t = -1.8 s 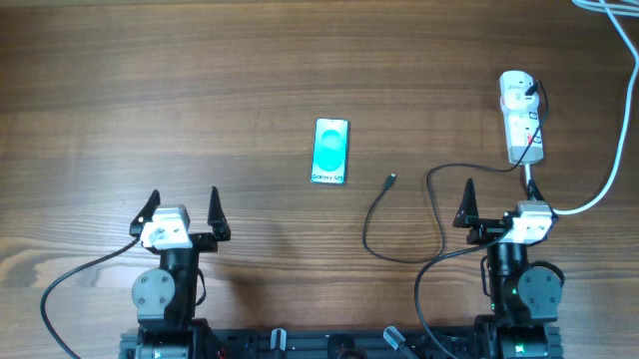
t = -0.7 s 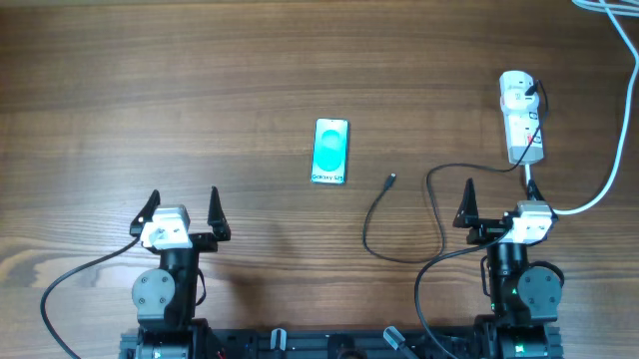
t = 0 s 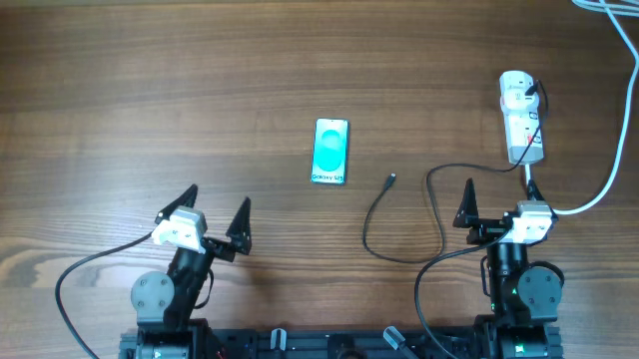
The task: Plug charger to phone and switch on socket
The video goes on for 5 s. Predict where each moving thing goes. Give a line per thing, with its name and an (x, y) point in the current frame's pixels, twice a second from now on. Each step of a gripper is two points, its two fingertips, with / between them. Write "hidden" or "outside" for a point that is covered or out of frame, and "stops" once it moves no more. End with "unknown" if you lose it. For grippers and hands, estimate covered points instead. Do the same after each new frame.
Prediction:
robot's left gripper: (196, 186)/(246, 199) (187, 175)/(238, 211) (246, 126)/(274, 139) (285, 137)/(338, 128) (303, 122)/(352, 116) (311, 142)/(358, 142) (313, 137)/(358, 142) (310, 141)/(353, 145) (309, 142)/(352, 146) stops

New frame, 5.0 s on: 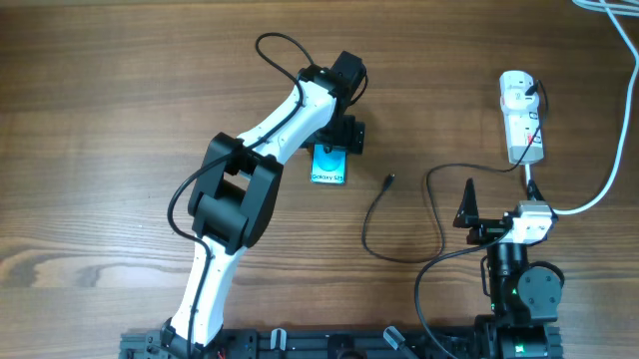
blue-screen Galaxy phone: (329, 151) (329, 151) (329, 151) (329, 151) (329, 151) (328, 149) (324, 139) (334, 117) (308, 96) (291, 89) (298, 90)
robot's left gripper: (310, 146)/(353, 151) (312, 147)/(355, 154) (313, 146)/(354, 152) (315, 146)/(350, 151) (312, 148)/(351, 153) (315, 149)/(347, 154) (309, 144)/(339, 143) (339, 126)/(355, 104) (310, 104)/(313, 70) (284, 100)/(283, 64) (300, 104)/(300, 68)

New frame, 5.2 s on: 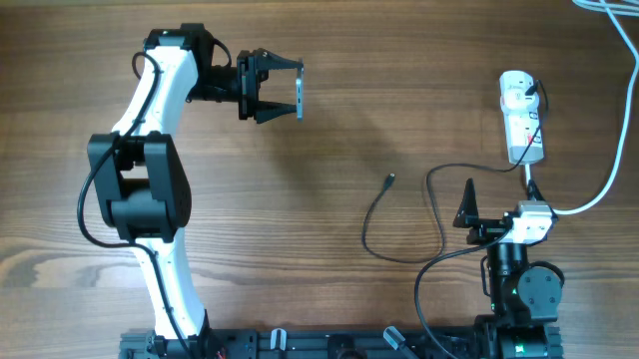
robot's left gripper: (300, 104)/(300, 68) (300, 104)/(300, 68) (300, 105)/(300, 68) (300, 105)/(300, 68) (300, 105)/(300, 68) (300, 105)/(300, 67) (300, 104)/(300, 67) (300, 104)/(300, 67) (300, 104)/(300, 67) (306, 109)/(308, 73) (310, 114)/(314, 78)
robot's right gripper: (471, 181)/(528, 182) (471, 181)/(528, 182) (471, 181)/(528, 182) (449, 185)/(497, 179) (457, 159)/(488, 148) (356, 180)/(404, 168) (395, 113)/(458, 118) (395, 109)/(457, 116) (339, 125)/(395, 113) (277, 130)/(332, 118) (287, 102)/(333, 98)

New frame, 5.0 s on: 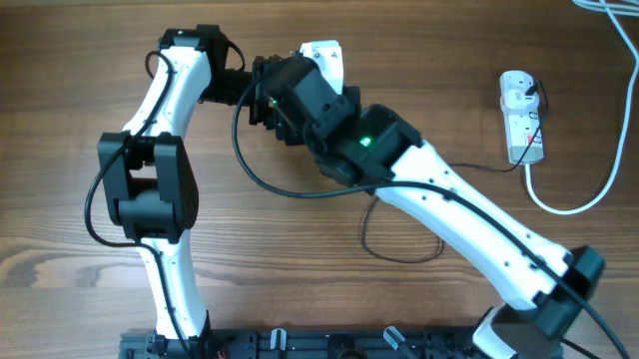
blue-screen Galaxy phone: hidden hidden hidden hidden hidden hidden (326, 93) hidden hidden hidden (306, 103)
robot's left gripper: (310, 114)/(314, 78) (310, 114)/(314, 78) (310, 115)/(314, 78) (310, 115)/(314, 78) (310, 115)/(314, 78) (309, 121)/(314, 68) (312, 116)/(313, 60) (312, 102)/(312, 75) (312, 97)/(312, 83) (312, 91)/(312, 89) (308, 101)/(308, 100)
robot's right gripper: (287, 102)/(333, 98) (295, 102)/(328, 99) (301, 102)/(322, 101) (305, 102)/(317, 101) (309, 102)/(314, 101) (314, 100)/(316, 101) (331, 104)/(332, 106) (319, 103)/(319, 105) (318, 100)/(318, 103) (313, 83)/(318, 107) (391, 63)/(441, 101)

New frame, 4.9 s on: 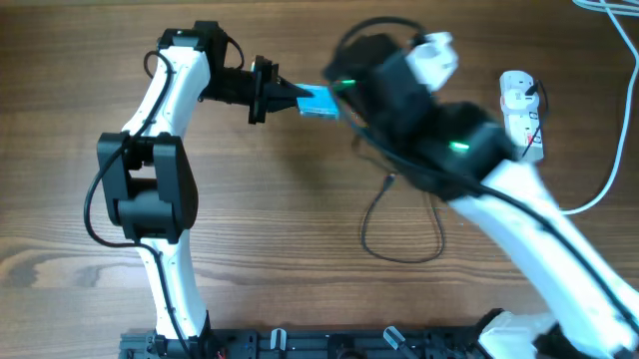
blue-screen Galaxy phone: (318, 102) (255, 107) (225, 124) (246, 119) (250, 118) (250, 119) (250, 120) (251, 121) (256, 117) (282, 101) (308, 84)
black charger cable: (432, 194) (432, 194) (432, 194) (432, 194) (432, 194) (432, 194) (432, 194) (432, 194) (431, 193) (424, 188) (417, 182)
robot's left gripper: (310, 98)/(311, 97) (250, 103)/(251, 103) (215, 117)/(216, 116) (237, 110)/(238, 109) (241, 108)/(242, 107) (241, 108)/(242, 108) (241, 110)/(242, 110) (241, 111)/(242, 110) (241, 111)/(242, 110) (270, 80)/(271, 79) (316, 71)/(317, 71)
robot's right gripper: (349, 53)/(391, 98) (403, 118)/(455, 139) (401, 172)/(451, 186) (383, 173)/(422, 187) (370, 184)/(394, 193) (375, 188)/(392, 194) (376, 184)/(386, 189) (379, 188)/(390, 192) (383, 189)/(386, 191) (362, 164)/(362, 164) (325, 176)/(325, 176)

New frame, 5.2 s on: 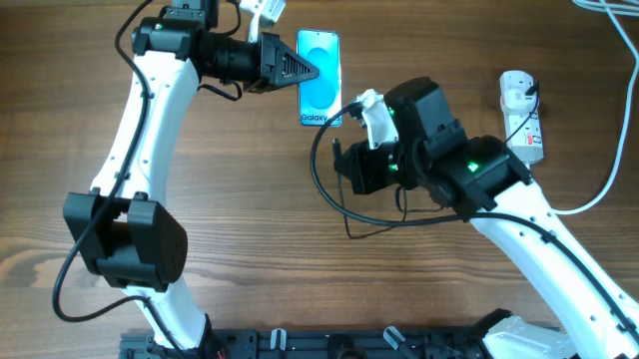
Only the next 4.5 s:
blue-screen Galaxy phone: (318, 78) (320, 79) (322, 81) (323, 82) (323, 82) (323, 82) (322, 83) (305, 98) (338, 132) (336, 136)
black charger cable: (414, 179) (411, 178) (408, 177) (405, 177) (405, 177) (405, 177) (405, 177) (397, 181) (411, 186) (414, 187)
robot's left gripper: (315, 73)/(316, 73) (320, 78)/(321, 77) (320, 78)/(321, 78) (320, 78)/(321, 78) (320, 78)/(321, 78) (320, 78)/(320, 78) (316, 76)/(317, 76) (303, 93)/(304, 93) (337, 127)/(338, 127) (335, 131)/(336, 131)
robot's right gripper: (338, 164)/(339, 164) (328, 159)/(328, 159) (324, 156)/(325, 156) (323, 155)/(323, 155) (323, 155)/(324, 155) (322, 153)/(323, 153) (319, 148)/(320, 148) (311, 172)/(358, 164) (360, 161)/(407, 165) (358, 157)/(406, 161)

